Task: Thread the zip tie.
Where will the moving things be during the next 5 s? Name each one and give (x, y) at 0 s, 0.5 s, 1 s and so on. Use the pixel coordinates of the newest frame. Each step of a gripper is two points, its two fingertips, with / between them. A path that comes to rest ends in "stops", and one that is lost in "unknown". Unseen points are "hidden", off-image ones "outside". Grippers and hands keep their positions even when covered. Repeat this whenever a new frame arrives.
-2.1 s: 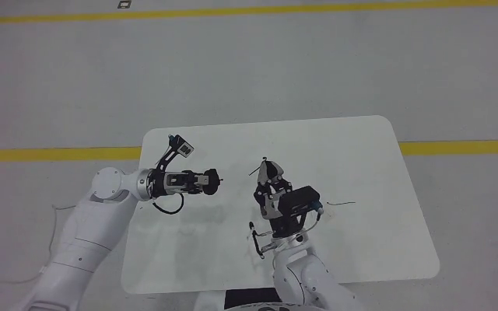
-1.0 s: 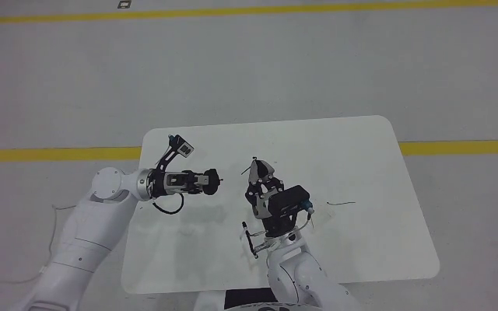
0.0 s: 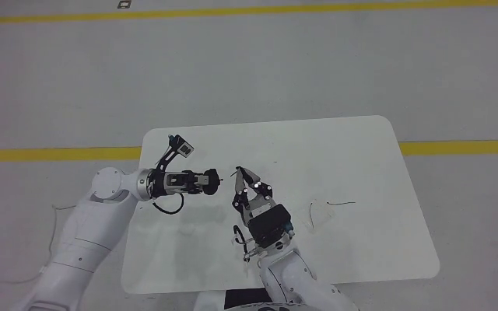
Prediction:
black zip tie: (237, 171) (231, 170) (227, 172) (224, 175) (225, 175) (234, 173) (235, 176) (233, 177) (230, 176) (228, 176) (226, 175)
robot's right gripper: (238, 168)/(239, 168) (232, 167)/(233, 167) (229, 168)/(229, 167) (225, 171)/(225, 170) (222, 173)/(222, 173) (241, 170)/(242, 170) (236, 174)/(236, 174) (235, 174)/(235, 174) (232, 172)/(232, 172) (228, 172)/(228, 172) (228, 171)/(228, 171)

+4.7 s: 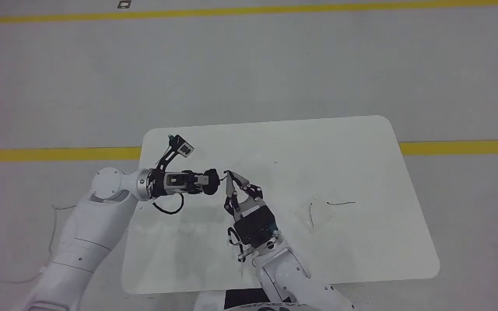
robot's right gripper: (228, 172)/(229, 172) (228, 171)/(229, 171) (228, 171)/(229, 171) (227, 172)/(228, 172) (227, 172)/(228, 172) (227, 173)/(227, 173) (226, 174)/(227, 173) (222, 176)/(222, 175) (221, 177)/(222, 176) (218, 192)/(262, 169) (216, 198)/(273, 170)

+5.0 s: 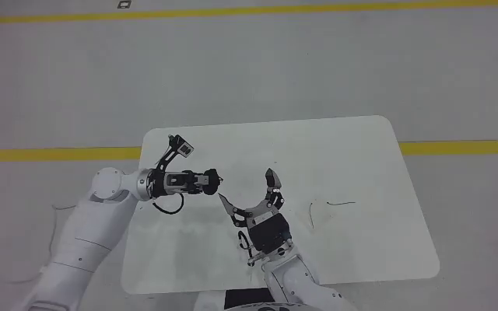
black zip tie: (219, 179) (202, 164) (203, 163) (204, 161) (209, 160) (212, 159) (212, 159) (212, 159) (212, 159) (216, 162) (223, 163)
black zip tie: (216, 180) (202, 170) (203, 169) (204, 167) (209, 165) stops
robot's left gripper: (219, 182)/(219, 182) (204, 172)/(204, 172) (208, 175)/(208, 175) (204, 167)/(204, 167) (210, 167)/(210, 167) stops
robot's right gripper: (216, 198)/(273, 170) (225, 196)/(279, 162) (224, 197)/(271, 159) (222, 194)/(267, 152) (219, 193)/(260, 150) (215, 193)/(253, 151) (215, 181)/(228, 165) (215, 177)/(223, 166) (218, 170)/(219, 169) (222, 167)/(222, 167) (233, 163)/(233, 162)

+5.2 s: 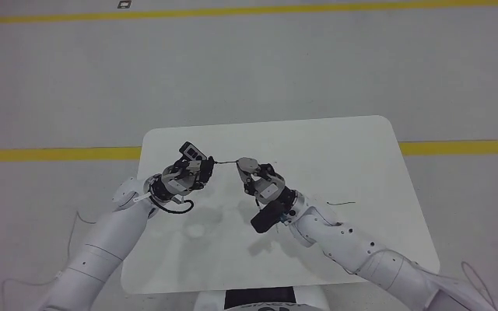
black zip tie: (226, 162) (230, 162) (230, 162) (231, 161) (232, 160) (223, 168) (216, 172) (216, 171) (223, 188) (231, 195) (233, 195)
black zip tie: (212, 165) (212, 165) (212, 165) (212, 165) (212, 165) (212, 165) (212, 165) (213, 164) (221, 182) (230, 190) (232, 191)
robot's left gripper: (213, 166)/(213, 166) (213, 166)/(213, 166) (213, 166)/(213, 166) (213, 166)/(213, 166) (213, 166)/(213, 166) (213, 166)/(213, 166) (213, 166)/(213, 166) (213, 166)/(213, 166) (221, 185)/(221, 185) (232, 192)/(232, 192) (233, 193)/(233, 193)
robot's right gripper: (235, 162)/(236, 162) (240, 162)/(240, 161) (241, 161)/(242, 161) (242, 161)/(243, 160) (246, 159)/(246, 158) (251, 157)/(251, 156) (256, 156)/(256, 156) (243, 174)/(278, 144) (276, 158)/(323, 131) (286, 152)/(336, 128) (287, 152)/(338, 127)

